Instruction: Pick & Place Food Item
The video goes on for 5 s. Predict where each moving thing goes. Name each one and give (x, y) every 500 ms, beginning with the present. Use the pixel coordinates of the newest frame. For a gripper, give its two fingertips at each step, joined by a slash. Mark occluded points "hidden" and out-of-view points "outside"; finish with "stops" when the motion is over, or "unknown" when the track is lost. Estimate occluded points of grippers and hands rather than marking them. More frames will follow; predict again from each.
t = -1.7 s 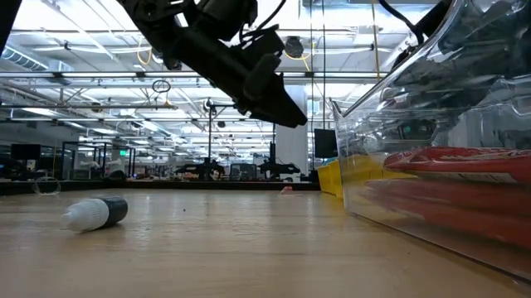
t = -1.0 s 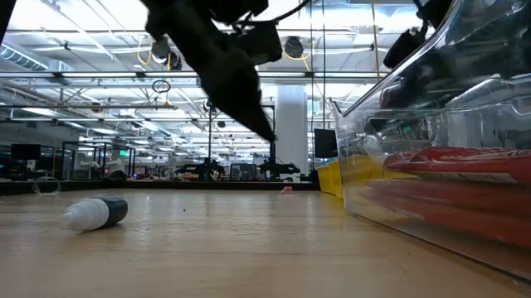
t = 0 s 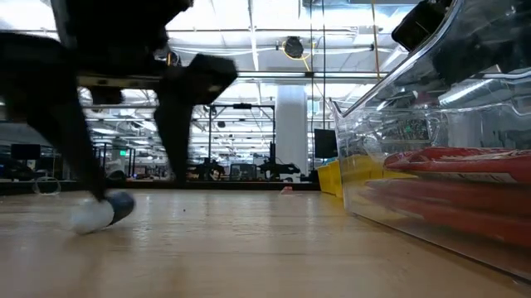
small dark dropper bottle with white cap: (103, 212) (115, 208) (126, 205) (138, 201) (131, 201) (176, 171) (249, 120) (290, 89) (292, 88) (296, 86) (299, 85)
robot's left gripper: (177, 184)/(101, 198) (186, 208)/(124, 225) (207, 151)/(202, 155) (159, 186)/(152, 187) (131, 207)/(126, 214) (139, 207)/(135, 210) (268, 110)/(268, 116) (293, 88)/(293, 95) (299, 85)/(299, 92) (303, 83)/(303, 90) (305, 72)/(307, 82)
robot's right gripper: (377, 84)/(366, 97) (377, 84)/(366, 96) (377, 84)/(366, 96) (377, 85)/(367, 97) (377, 85)/(367, 97) (376, 83)/(366, 95) (337, 88)/(340, 102) (308, 79)/(312, 93) (301, 80)/(306, 99) (302, 81)/(304, 92) (303, 83)/(304, 88)

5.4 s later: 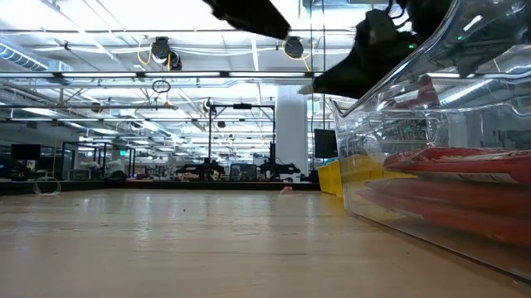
small dark dropper bottle with white cap: (317, 87) (352, 101) hidden hidden hidden hidden hidden hidden hidden hidden hidden
robot's left gripper: (289, 38)/(292, 35) (220, 34)/(222, 24) (186, 36)/(186, 24) (177, 47)/(177, 35) (160, 51)/(157, 40) (151, 77)/(148, 67) (151, 86)/(147, 77) stops
robot's right gripper: (317, 80)/(317, 84) (365, 111)/(365, 114) (389, 146)/(388, 151) (401, 107)/(397, 116) (418, 85)/(412, 93) (415, 88)/(411, 93) (411, 83)/(407, 89) stops

